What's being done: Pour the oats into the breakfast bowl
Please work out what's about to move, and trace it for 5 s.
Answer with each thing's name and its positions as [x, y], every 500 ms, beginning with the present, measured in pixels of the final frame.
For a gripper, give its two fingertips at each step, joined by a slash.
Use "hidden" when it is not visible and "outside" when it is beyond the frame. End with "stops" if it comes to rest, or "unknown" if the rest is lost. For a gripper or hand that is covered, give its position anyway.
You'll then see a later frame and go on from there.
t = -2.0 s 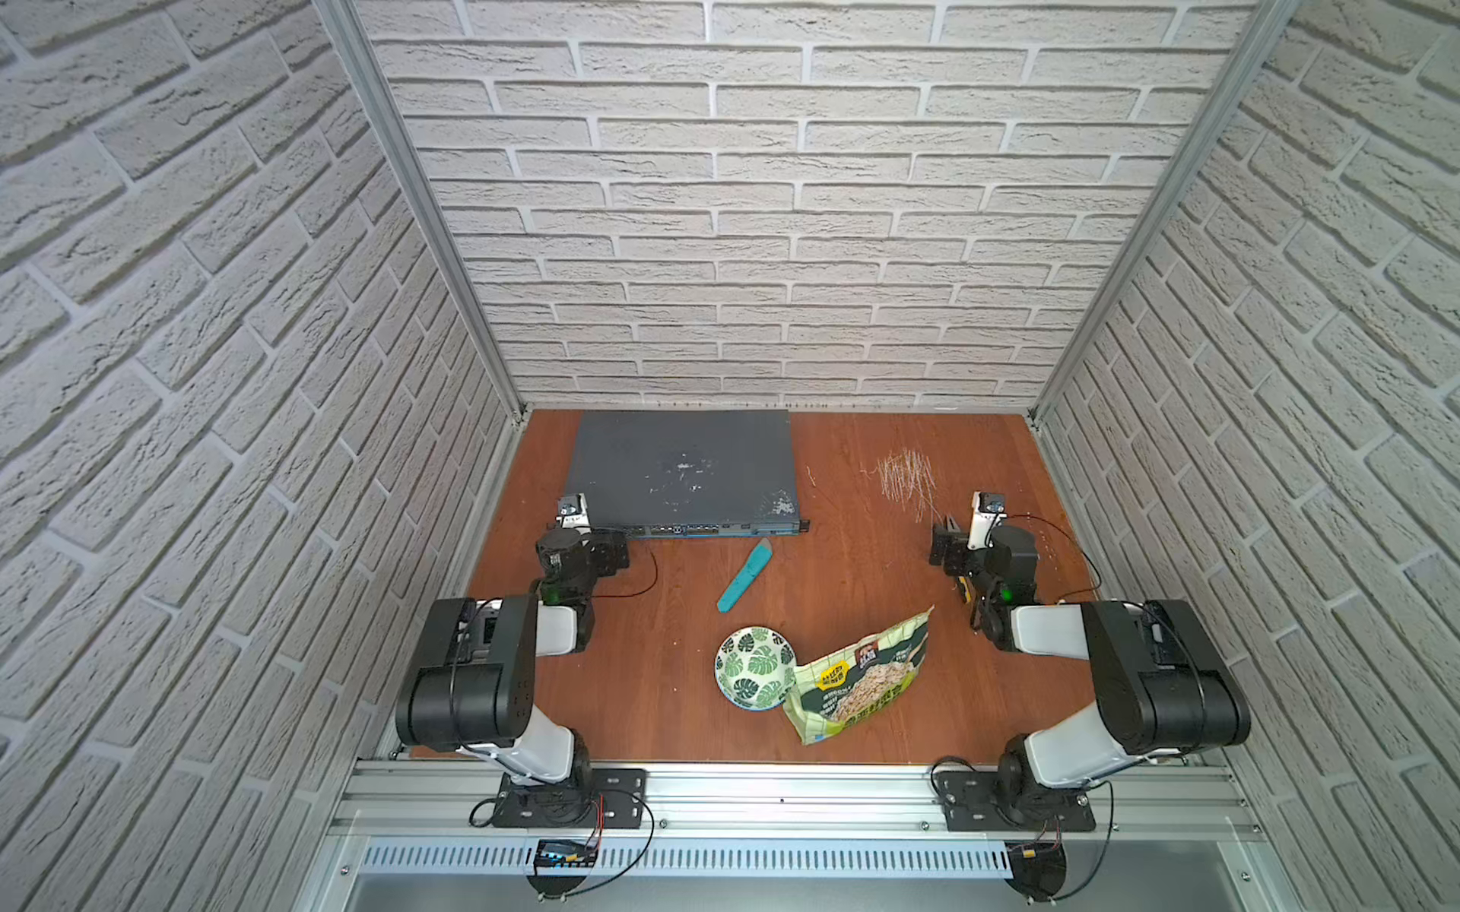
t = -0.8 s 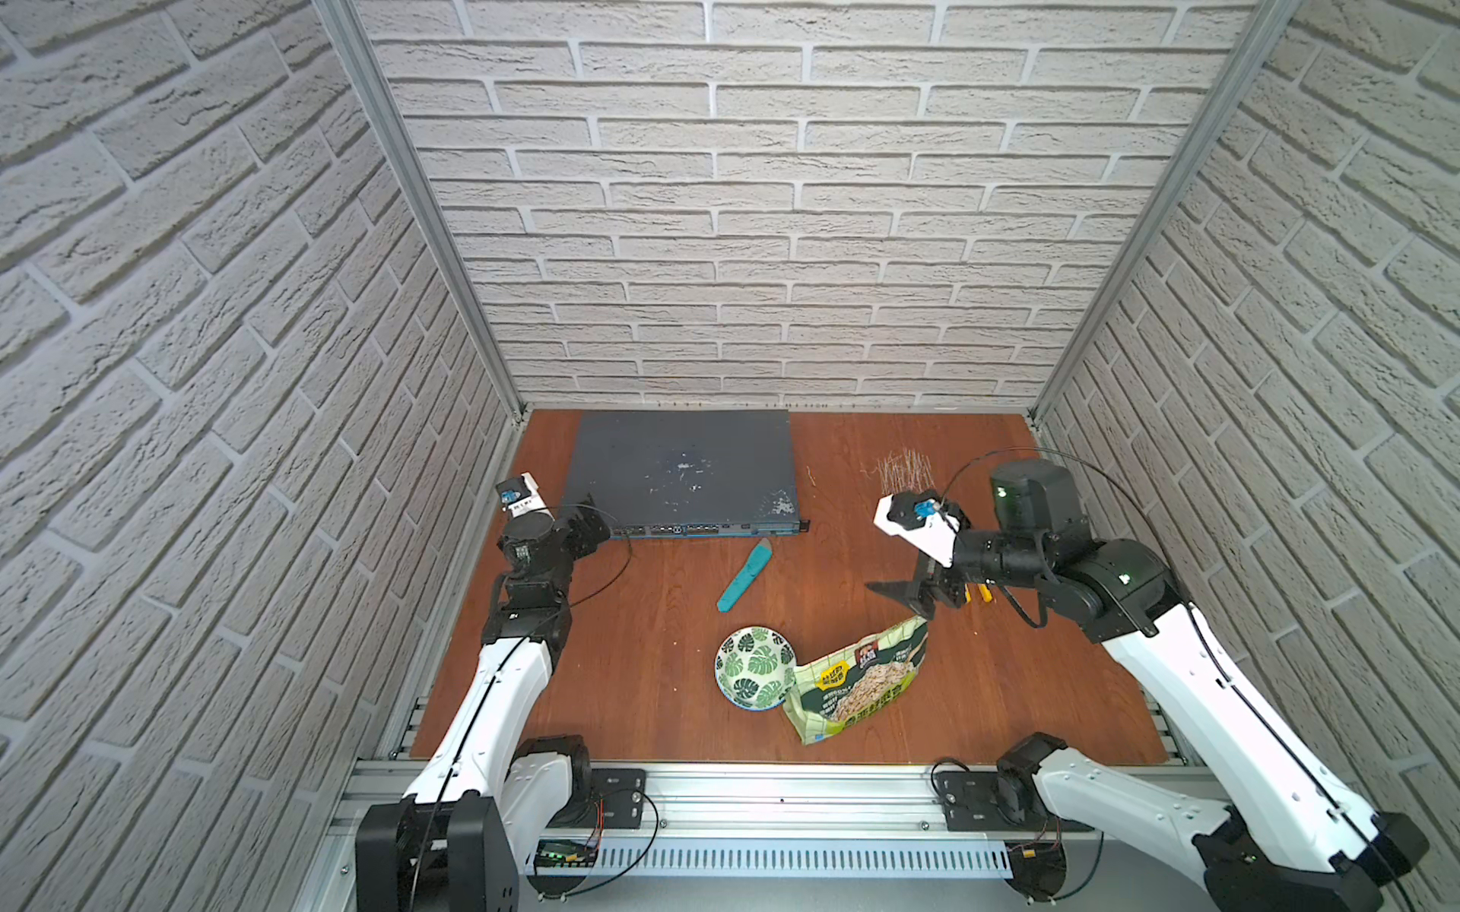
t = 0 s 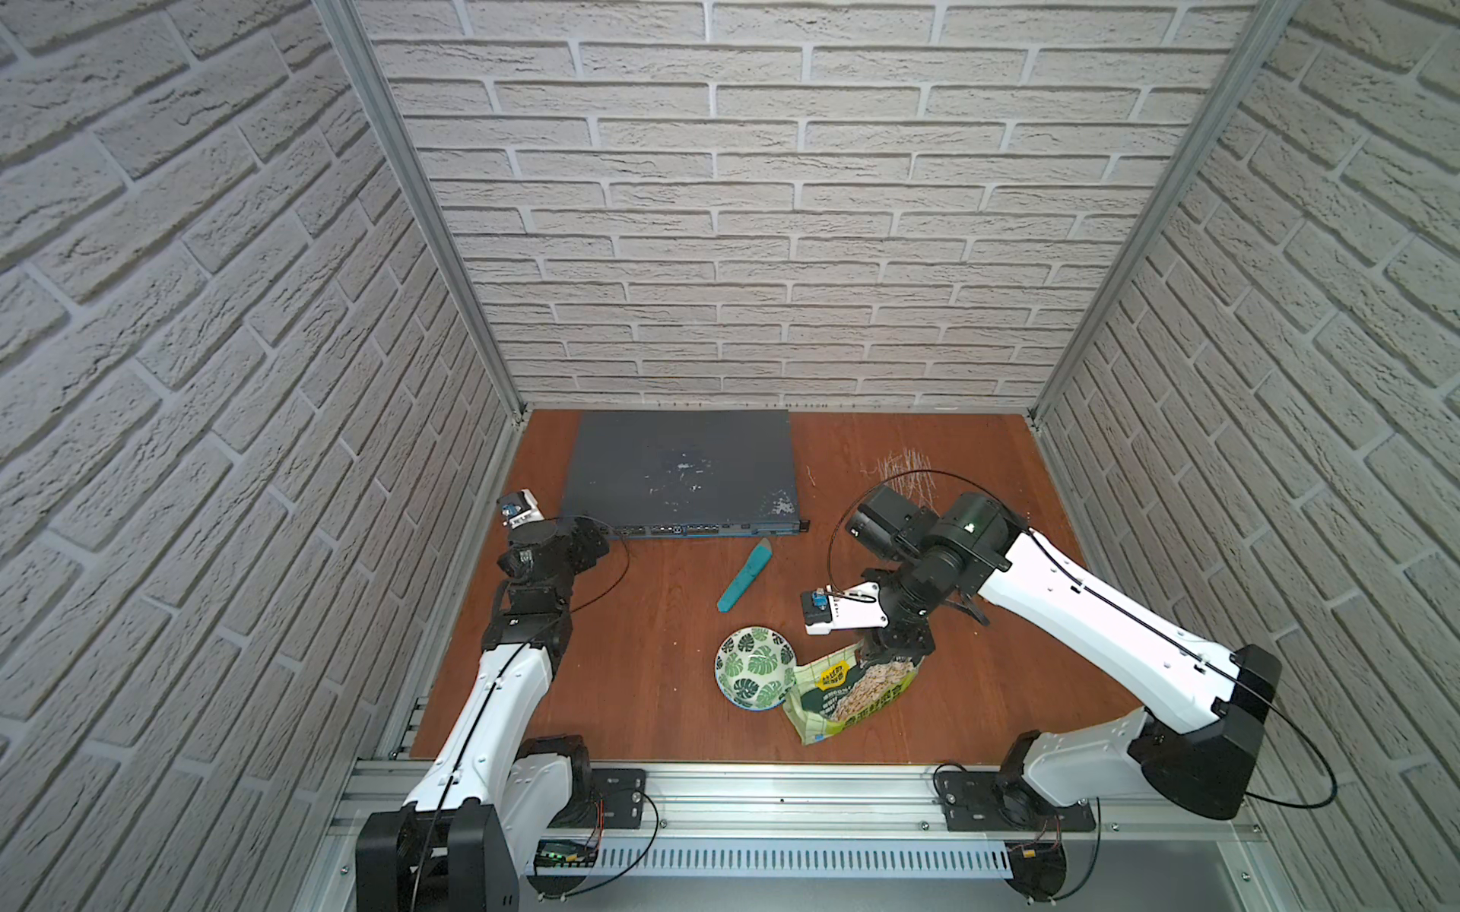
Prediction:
green and yellow oats bag: [858, 682] [887, 634] [876, 577] [837, 570] stops
robot's left gripper: [533, 541]/[585, 516] [535, 550]/[587, 523] [597, 513]/[649, 495] [682, 494]/[729, 486] [760, 497]/[795, 493] [789, 516]/[820, 511] [789, 516]/[819, 511] [789, 516]/[819, 511] [797, 508]/[827, 501] stops
robot's right gripper: [866, 658]/[862, 636] [898, 601]/[898, 600] [881, 542]/[881, 542] [850, 515]/[858, 517] [868, 507]/[881, 514] [861, 519]/[875, 527] [856, 524]/[870, 531] [855, 528]/[862, 532] [846, 533]/[849, 535] [856, 527]/[865, 533] [858, 526]/[865, 531]

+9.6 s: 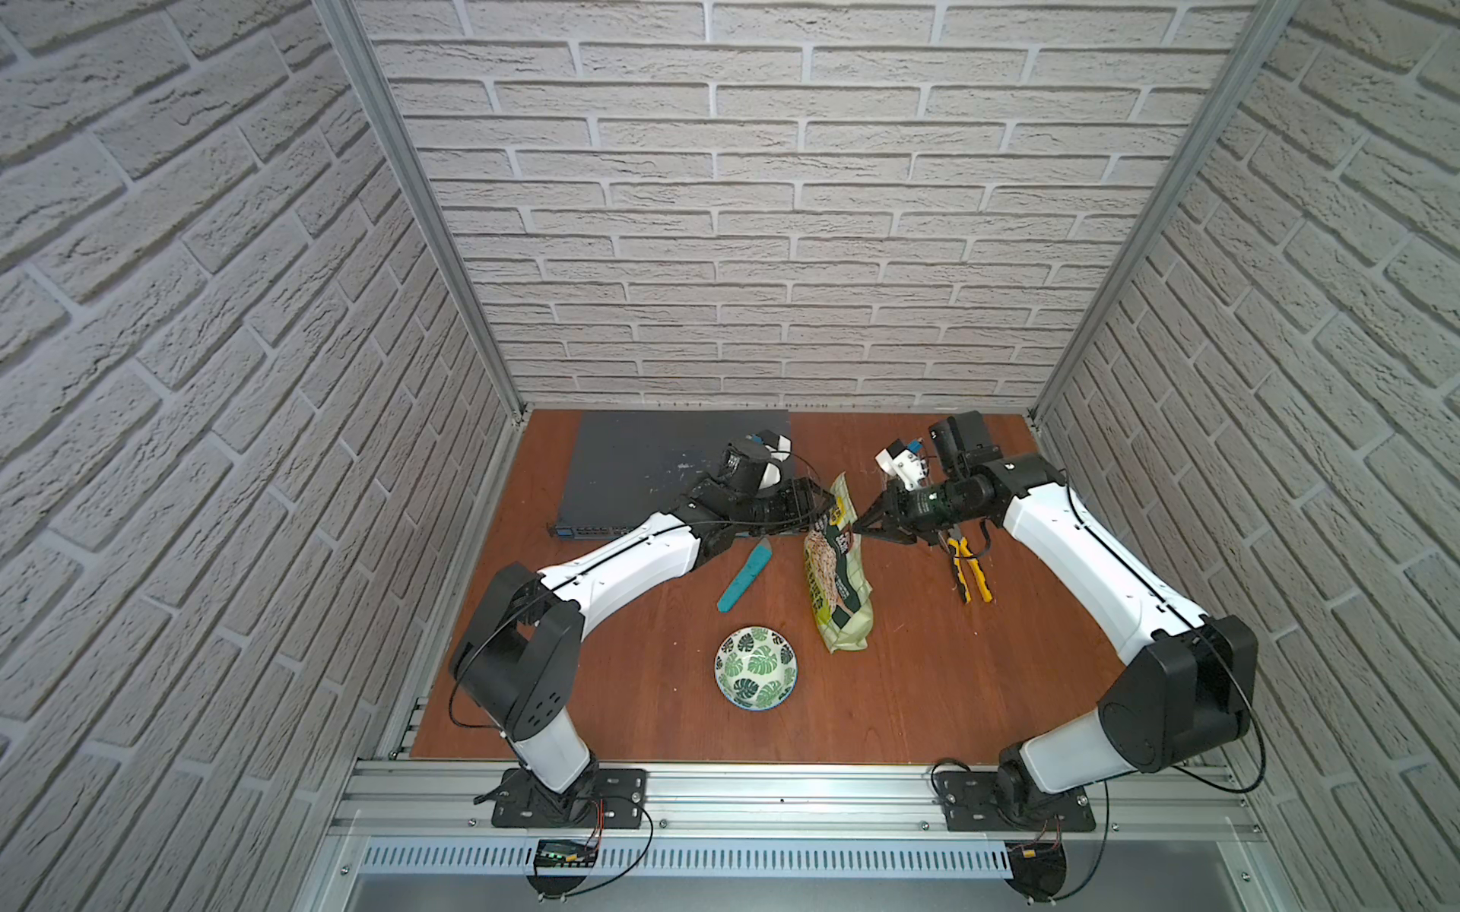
robot's left gripper: [810, 509]/[834, 502] [818, 508]/[842, 501] [834, 514]/[855, 506] [846, 508]/[849, 507] [847, 509]/[847, 509] [847, 509]/[847, 509] [847, 509]/[847, 509] [846, 509]/[846, 509] [817, 508]/[837, 504] [831, 529]/[846, 526] [838, 531]/[848, 529]

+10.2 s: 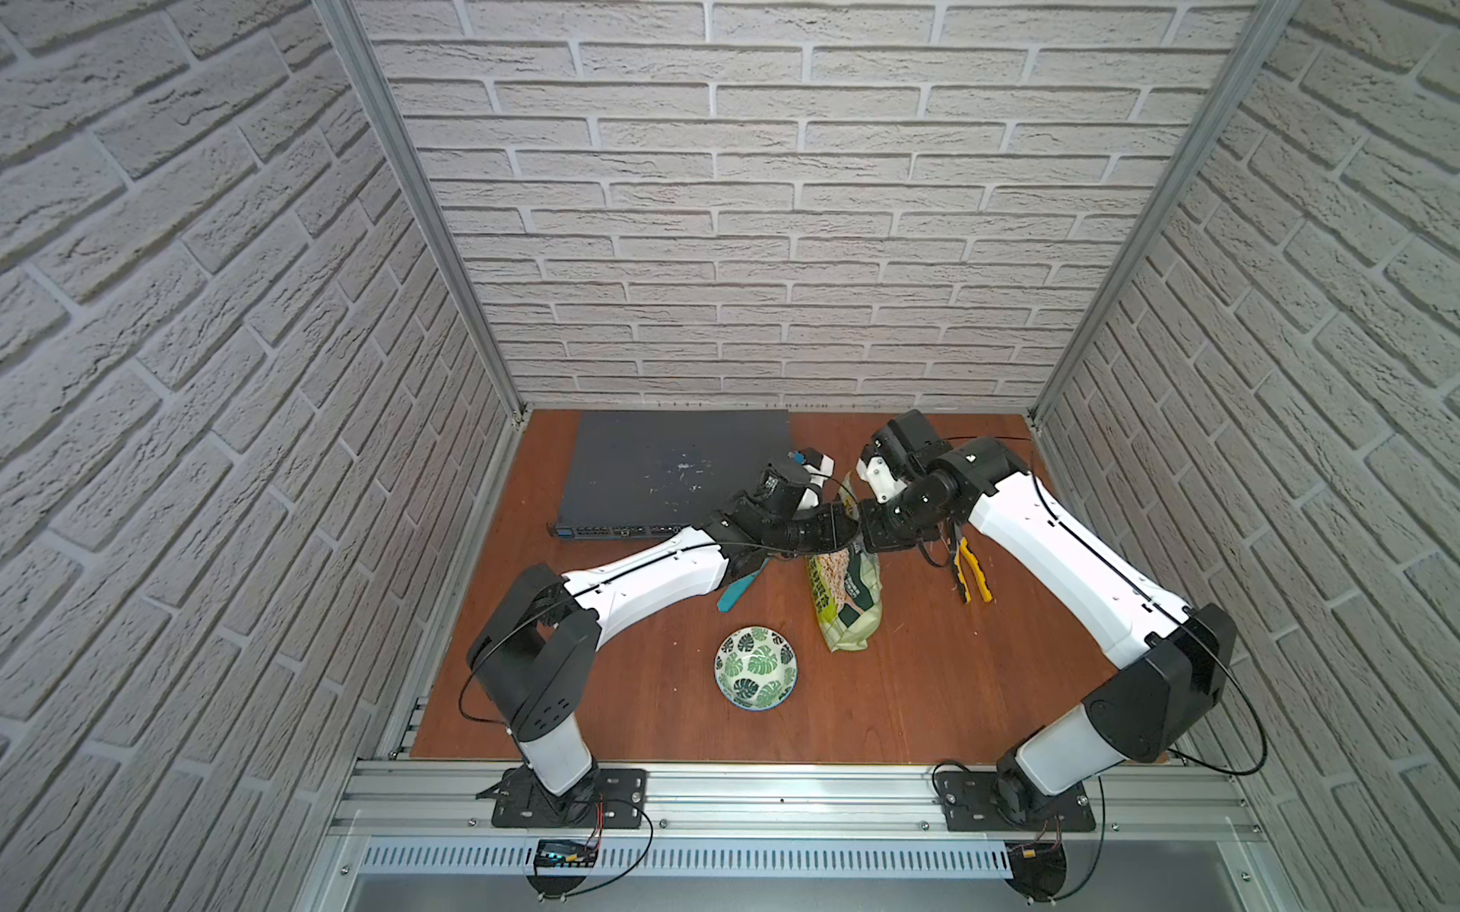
robot's left gripper: [855, 527]/[855, 527] [839, 528]/[839, 528] [808, 543]/[808, 543] [774, 516]/[811, 517] [801, 521]/[804, 521] [810, 535]/[811, 535] [808, 537]/[808, 537] [808, 539]/[808, 539] [805, 540]/[805, 540] [777, 543]/[778, 543] [722, 546]/[759, 546]
robot's right gripper: [870, 541]/[870, 541] [884, 525]/[884, 525] [902, 515]/[902, 515] [882, 521]/[883, 521] [886, 523]/[886, 523] [884, 514]/[893, 512] [880, 593]/[924, 571] [839, 617]/[880, 588] [828, 606]/[853, 583] [834, 593]/[839, 588] [864, 581]/[869, 576]

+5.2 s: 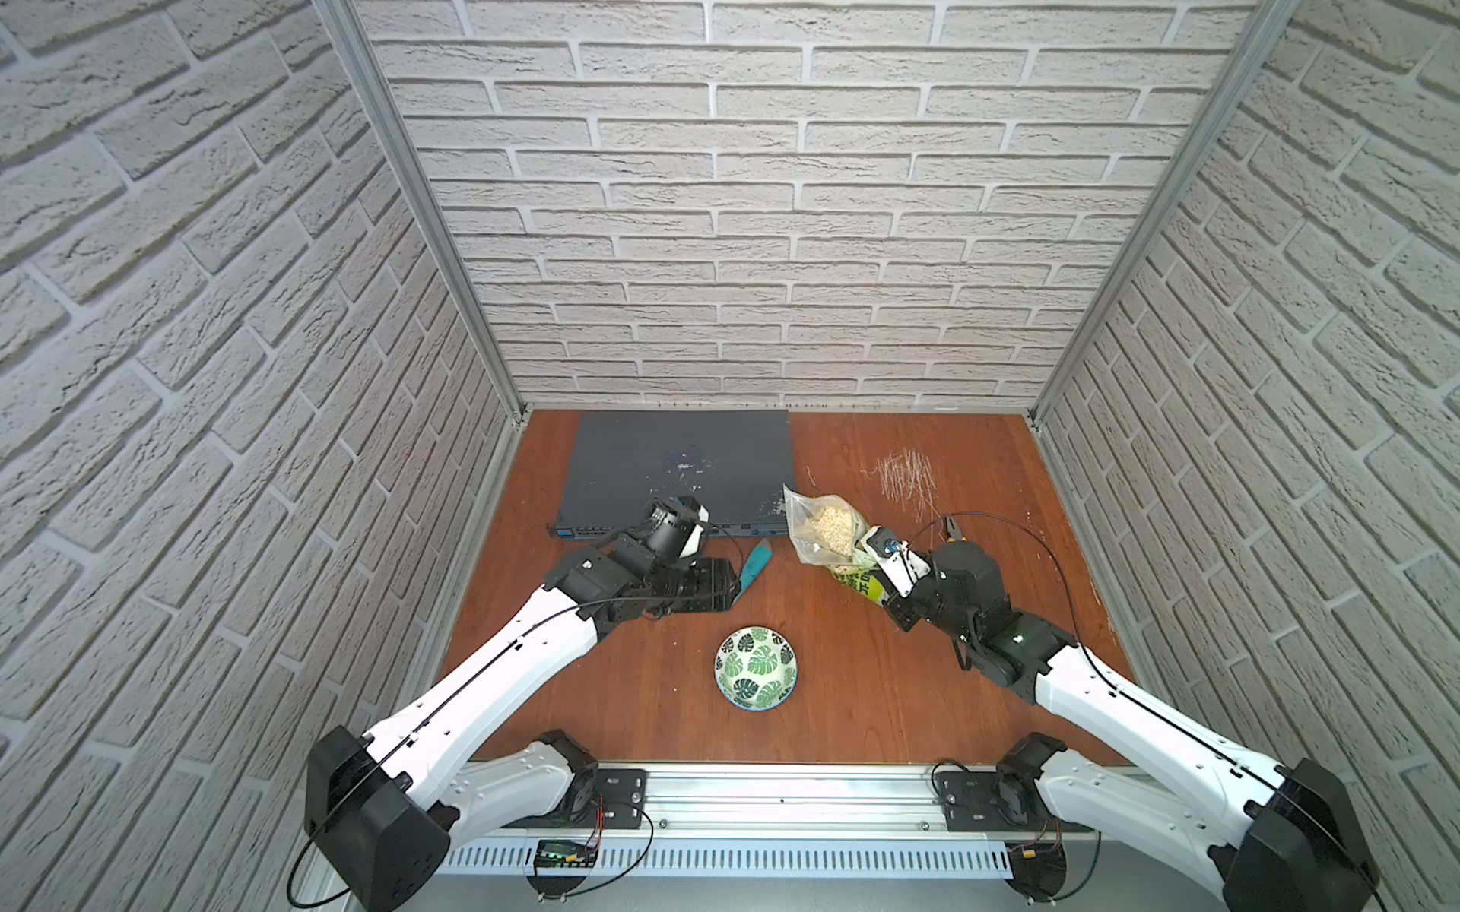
leaf-patterned bowl: [755, 668] [756, 666] [757, 657] [764, 602] [780, 584] stops
robot's left gripper: [702, 591]/[740, 589] [695, 660]/[729, 655] [728, 659]/[732, 658] [736, 609]/[738, 609] [756, 590]/[758, 589] [727, 584]/[753, 575] [663, 575]/[696, 556] [652, 576]/[689, 553] stops
robot's right gripper: [869, 567]/[875, 562] [873, 561]/[878, 555] [877, 563]/[882, 557] [899, 563]/[903, 557] [906, 568]/[910, 560] [874, 558]/[876, 551] [868, 553]/[868, 547] [864, 549]/[863, 543] [861, 543]/[859, 537] [858, 537]/[856, 532] [856, 532]/[854, 527]

